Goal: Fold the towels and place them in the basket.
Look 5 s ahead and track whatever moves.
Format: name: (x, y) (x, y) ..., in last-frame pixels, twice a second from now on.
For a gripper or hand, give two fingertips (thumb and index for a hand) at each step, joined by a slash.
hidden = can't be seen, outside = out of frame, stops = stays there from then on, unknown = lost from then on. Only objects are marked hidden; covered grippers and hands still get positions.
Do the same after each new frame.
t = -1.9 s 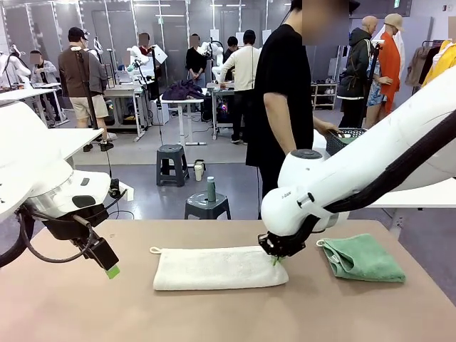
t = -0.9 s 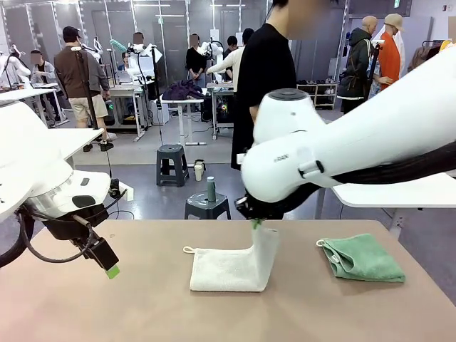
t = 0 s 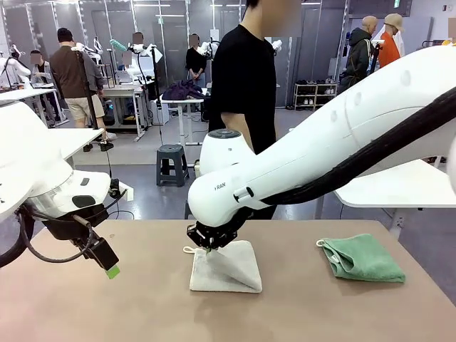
hand on the left: outside outside outside (226, 176)/(222, 181) (210, 180)/(205, 184) (198, 182)/(194, 187) (204, 182)/(200, 186) (210, 181)/(206, 186) (215, 181)/(212, 185) stops
robot's right gripper: (211, 254)/(206, 254) (217, 252)/(193, 250) (223, 245)/(193, 239) (243, 240)/(212, 231) (237, 242)/(206, 234) (237, 242)/(206, 234) (259, 238)/(230, 224) (271, 258)/(247, 238) (266, 272)/(245, 252) (260, 275)/(239, 255) (246, 271)/(231, 257)

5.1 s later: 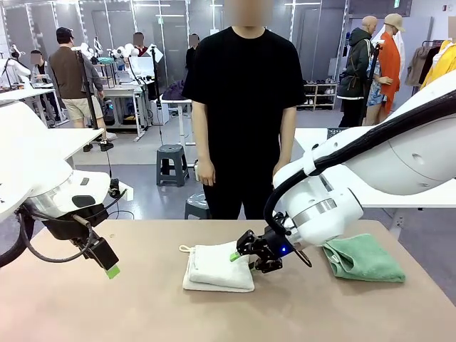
white towel: (219, 267) (213, 266) (211, 267) (212, 266) (246, 254) (288, 240) (320, 232) (348, 230) (357, 240) (362, 249) (364, 250)
hand on the left: (214, 182)/(212, 186) (215, 182)/(212, 186) (214, 181)/(212, 185) (214, 181)/(212, 185) (216, 181)/(213, 186) (217, 182)/(214, 186) (218, 182)/(215, 186) (221, 181)/(219, 186) (228, 182)/(225, 186) (233, 182)/(230, 186) (227, 187)/(224, 191)
hand on the right: (273, 184)/(275, 190) (273, 184)/(275, 190) outside outside outside (275, 184)/(276, 190) (276, 184)/(277, 190) (278, 183)/(280, 190) (284, 184)/(285, 190) (290, 186)/(291, 191) (285, 189)/(286, 194)
robot's right gripper: (241, 269)/(232, 261) (234, 265)/(232, 263) (233, 266)/(232, 265) (234, 265)/(233, 264) (261, 243)/(259, 243) (291, 221)/(290, 220) (327, 209)/(326, 209) (358, 208)/(357, 208) (366, 222)/(365, 222) (381, 239)/(374, 240) (392, 233)/(375, 238)

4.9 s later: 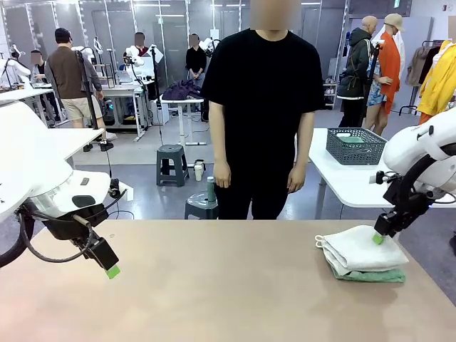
white towel: (363, 249) (366, 252) (366, 252) (366, 252) (366, 252) (363, 242) (353, 242) (308, 155) (324, 133) (341, 120) (354, 140)
green towel: (363, 259) (363, 259) (363, 259) (363, 259) (363, 259) (363, 259) (356, 255) (313, 167) (330, 141) (345, 125) (355, 145)
hand on the left: (230, 184)/(227, 188) (215, 197)/(212, 202) (195, 209)/(192, 214) (211, 209)/(207, 214) (232, 202)/(229, 207) (225, 187)/(221, 192) (230, 189)/(226, 193) (261, 190)/(256, 199) (311, 152)/(307, 160) (353, 125)/(350, 131) (361, 137)/(358, 143)
hand on the right: (288, 187)/(289, 193) (274, 193)/(276, 199) (264, 197)/(266, 204) (279, 204)/(280, 210) (370, 207)/(382, 208) (375, 233)/(390, 235) (362, 239)/(380, 241) (308, 152)/(320, 155) (323, 128)/(333, 131) (335, 108)/(343, 111) outside
robot's left gripper: (114, 274)/(93, 255) (114, 274)/(93, 255) (114, 274)/(93, 255) (114, 274)/(93, 255) (114, 274)/(93, 255) (97, 224)/(77, 213) (14, 159)/(2, 168) outside outside outside outside
robot's right gripper: (393, 236)/(373, 241) (400, 216)/(378, 224) (391, 219)/(369, 229) (393, 218)/(371, 227) (393, 218)/(371, 227) (406, 183)/(385, 194) outside/(452, 154) outside outside outside outside

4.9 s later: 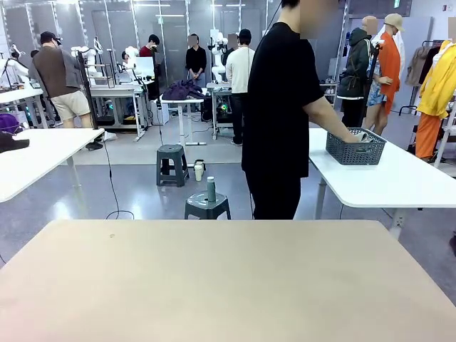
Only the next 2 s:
hand on the left: (361, 138)/(358, 144) (361, 133)/(358, 141) (335, 160)/(336, 167) (309, 188)/(313, 192) (289, 209)/(296, 213)

